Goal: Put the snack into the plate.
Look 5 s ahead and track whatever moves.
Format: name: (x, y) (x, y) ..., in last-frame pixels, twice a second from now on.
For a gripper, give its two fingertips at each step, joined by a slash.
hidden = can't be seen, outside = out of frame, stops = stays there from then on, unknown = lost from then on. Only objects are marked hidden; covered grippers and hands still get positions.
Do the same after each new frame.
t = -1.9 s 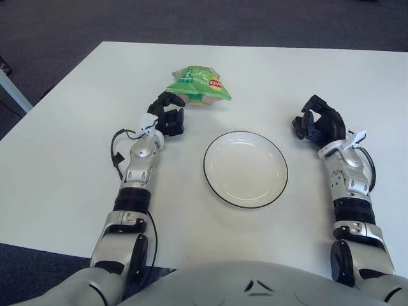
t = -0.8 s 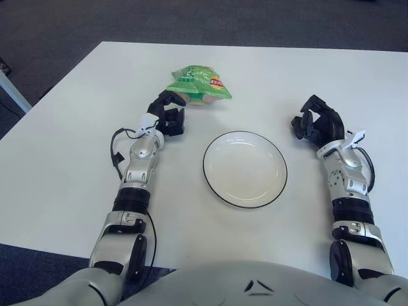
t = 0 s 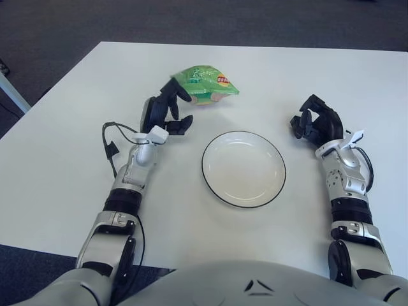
left gripper: (192, 116)/(191, 100) (189, 124)/(186, 103) (176, 122)/(175, 104) (171, 115)/(169, 99) (165, 108)/(164, 94) (169, 108)/(168, 89) (174, 110)/(172, 79) (178, 110)/(173, 64) (181, 115)/(176, 63) (185, 113)/(180, 61) (193, 109)/(189, 57)

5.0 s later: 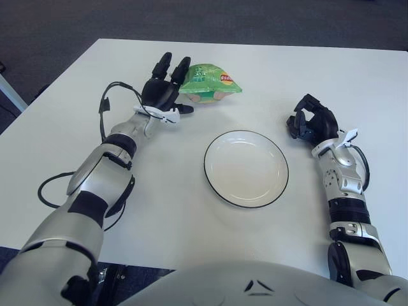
green chip bag: (206, 84) (207, 84) (211, 83) (213, 81) (215, 79) stops
left gripper: (193, 109)/(189, 57) (197, 109)/(192, 58) (203, 109)/(198, 58) (210, 105)/(202, 55) (216, 98)/(201, 51) (217, 93)/(202, 57) (216, 91)/(205, 69) (216, 92)/(207, 77) (215, 95)/(208, 81) (202, 96)/(198, 83) (193, 95)/(191, 81)
right gripper: (300, 112)/(295, 110) (300, 112)/(295, 111) (299, 113)/(293, 112) (298, 114)/(292, 113) (297, 114)/(291, 114) (295, 115)/(289, 115) (293, 116)/(287, 116) (291, 117)/(286, 116) stops

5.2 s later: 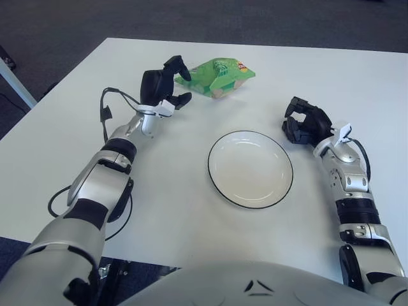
green chip bag: (216, 77) (216, 77) (216, 77) (216, 77) (216, 77) (216, 78) (214, 79) (207, 81) (199, 91) (195, 106) (192, 118)
left gripper: (191, 94)/(189, 80) (198, 87)/(198, 69) (205, 79)/(207, 59) (215, 68)/(221, 40) (221, 71)/(224, 45) (218, 84)/(225, 56) (213, 96)/(223, 67) (211, 95)/(216, 74) (192, 106)/(208, 84) (179, 123)/(203, 100) (172, 137)/(202, 111)
right gripper: (290, 117)/(285, 117) (288, 117)/(284, 116) (285, 117)/(282, 115) (283, 117)/(280, 115) (283, 117)/(280, 115) (283, 119)/(280, 117) stops

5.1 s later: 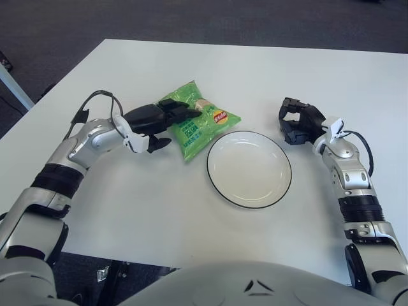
left gripper: (171, 140)/(201, 113) (169, 142)/(199, 113) (171, 131)/(198, 89) (172, 123)/(199, 71) (174, 124)/(205, 74) (176, 127)/(213, 82) (173, 134)/(214, 98) (166, 137)/(211, 111) (168, 139)/(214, 117) (184, 136)/(215, 111) (189, 126)/(208, 98)

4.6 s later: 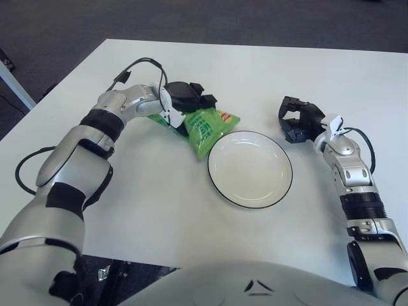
green chip bag: (194, 122) (188, 111) (179, 102) (184, 92) (202, 98) (222, 109) (234, 122) (244, 136) (251, 148) (252, 152) (253, 157)
left gripper: (188, 135)/(215, 109) (190, 123)/(207, 96) (180, 116)/(194, 85) (183, 106)/(199, 71) (194, 110)/(218, 75) (206, 118)/(239, 83) (215, 129)/(252, 100) (223, 141)/(265, 119) (229, 152)/(275, 136) (226, 158)/(278, 139) (224, 165)/(282, 144)

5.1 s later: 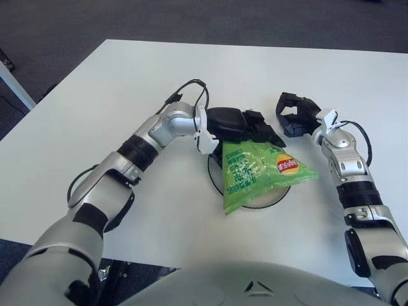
green chip bag: (253, 159) (257, 166) (256, 171) (249, 171) stops
left gripper: (224, 168)/(285, 147) (225, 172)/(300, 145) (223, 174)/(306, 142) (219, 174)/(301, 136) (221, 166)/(295, 128) (224, 158)/(290, 119) (224, 149)/(284, 109) (218, 134)/(277, 94) (212, 124)/(270, 82) (204, 107)/(254, 61) (201, 93)/(219, 35)
right gripper: (279, 115)/(277, 113) (277, 117)/(275, 114) (277, 119)/(274, 116) (279, 121)/(276, 119) (279, 118)/(276, 115) (279, 114)/(276, 112) (280, 113)/(277, 111) (279, 113)/(279, 109) (280, 108)/(280, 104) (282, 106)/(281, 103) (284, 106)/(282, 103)

